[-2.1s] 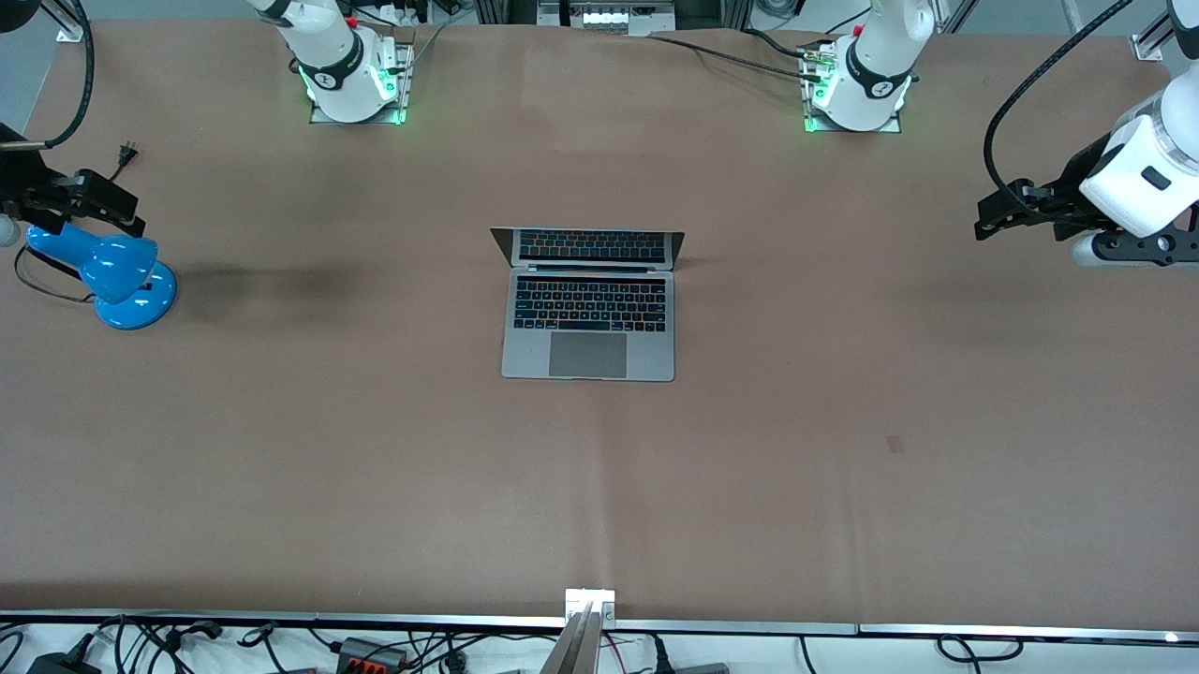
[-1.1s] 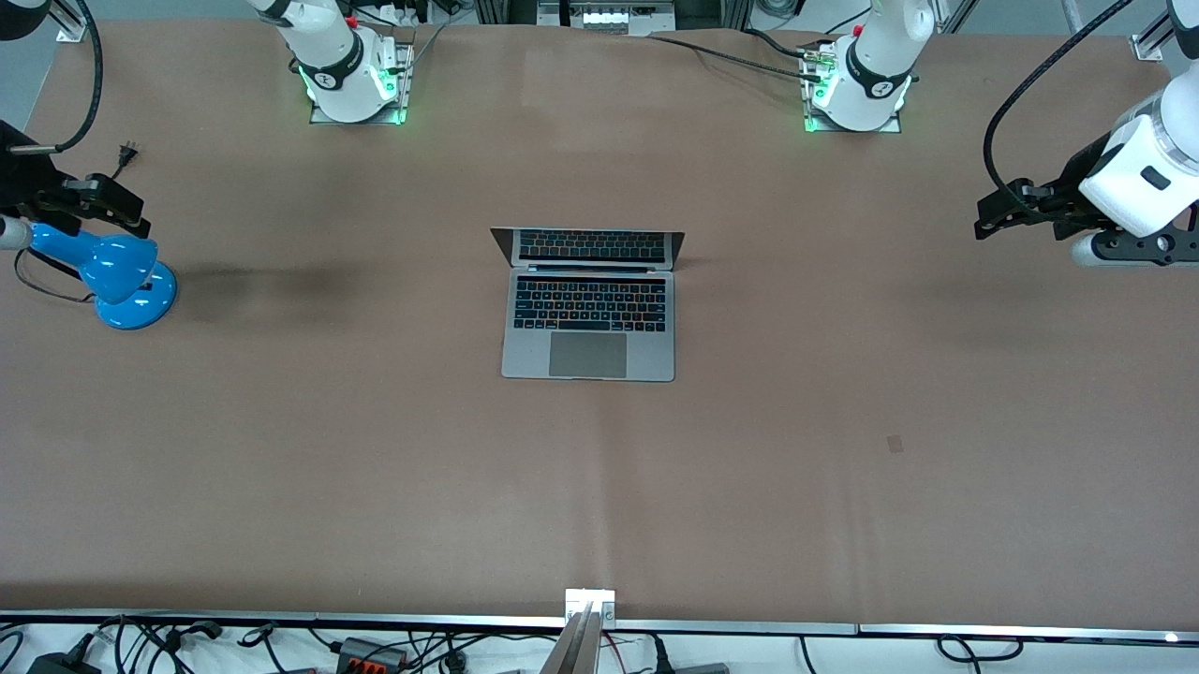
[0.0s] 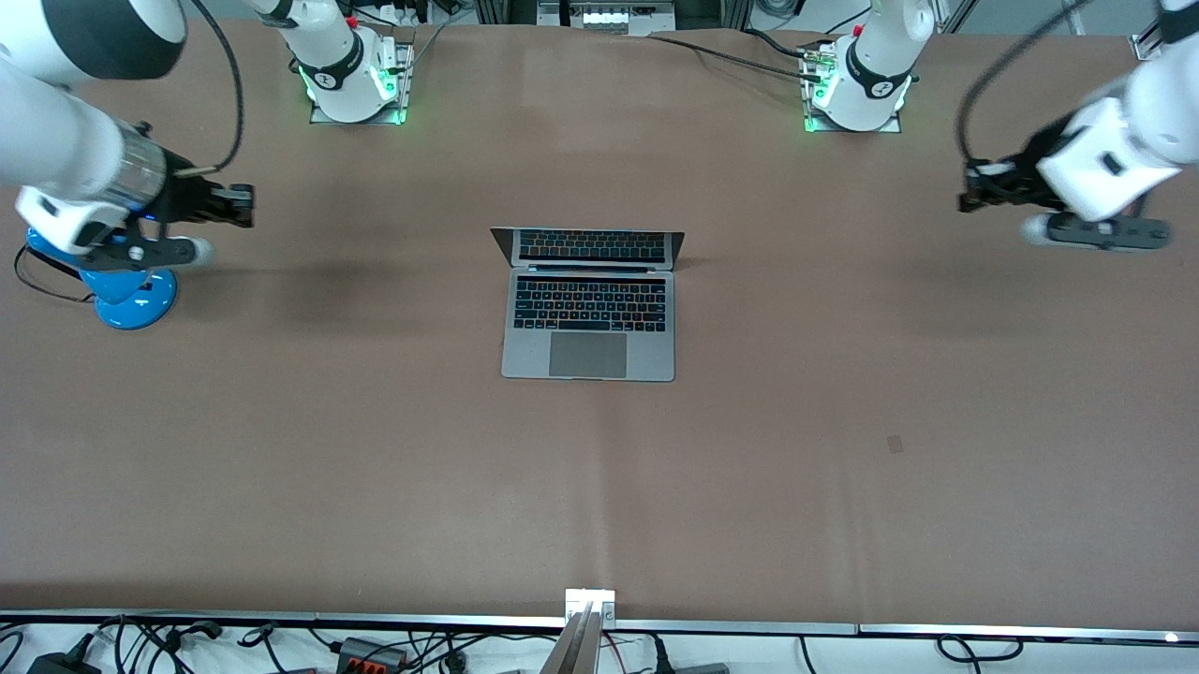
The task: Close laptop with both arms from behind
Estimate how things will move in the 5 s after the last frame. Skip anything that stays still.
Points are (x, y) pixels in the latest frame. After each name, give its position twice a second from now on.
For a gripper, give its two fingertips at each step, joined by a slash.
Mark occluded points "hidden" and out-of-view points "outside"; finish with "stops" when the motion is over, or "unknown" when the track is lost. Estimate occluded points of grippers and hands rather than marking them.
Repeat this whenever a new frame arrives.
robot's left gripper: (960, 206)/(961, 206) (817, 213)/(818, 213) (715, 214)/(715, 214) (681, 217)/(681, 217) (651, 224)/(652, 224) (654, 236)/(654, 236) (661, 255)/(661, 255) (660, 277)/(661, 277) (664, 294)/(665, 294) (662, 313)/(662, 313) (653, 324)/(654, 324)
robot's right gripper: (248, 221)/(249, 221) (336, 204)/(336, 204) (433, 190)/(434, 190) (493, 187)/(494, 187) (499, 199)/(499, 199) (507, 214)/(508, 214) (512, 243)/(512, 243) (511, 278)/(512, 278) (507, 309)/(507, 309) (508, 329)/(509, 329) (508, 339)/(508, 339)

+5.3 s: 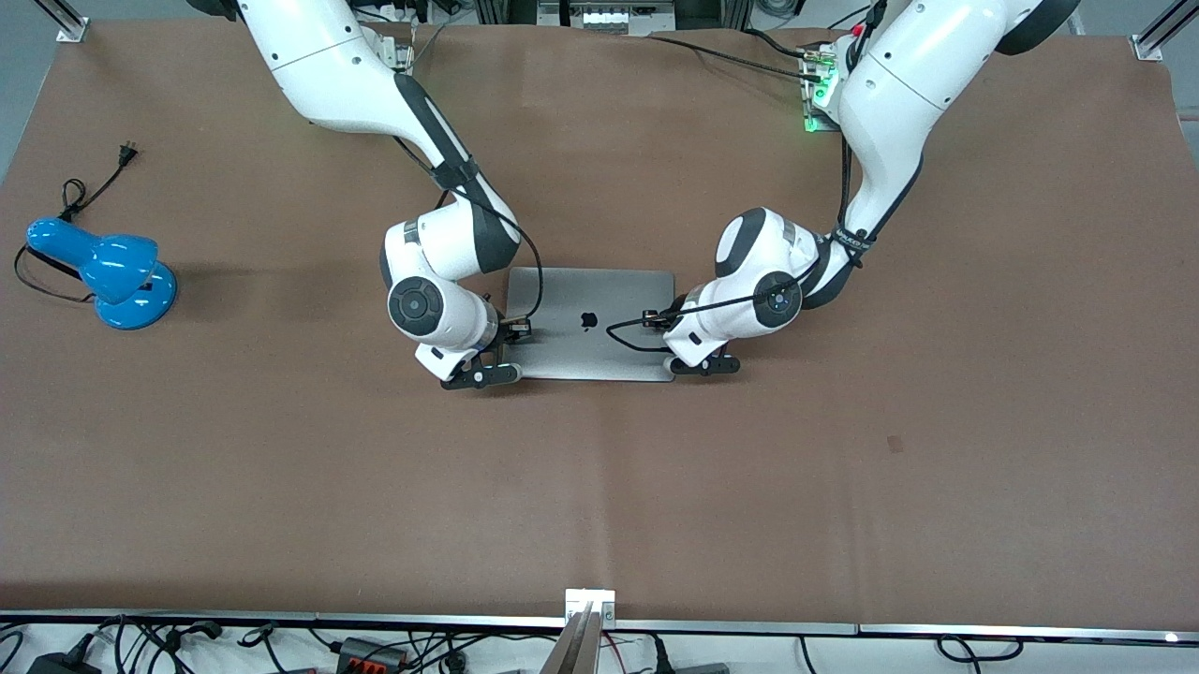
robot's left gripper: (652, 324)/(653, 324) (652, 326)/(653, 326) (707, 315)/(707, 315) (811, 283)/(811, 283) (905, 238)/(906, 238) (942, 244)/(958, 241) (954, 250)/(1015, 237) (958, 245)/(1027, 236) stops
robot's right gripper: (508, 339)/(509, 339) (509, 352)/(509, 352) (441, 346)/(441, 346) (379, 334)/(398, 333) (253, 323)/(322, 325) (183, 316)/(254, 325) (75, 306)/(146, 319) (47, 306)/(121, 313) (69, 260)/(141, 265) (81, 242)/(152, 246) (78, 242)/(150, 246)

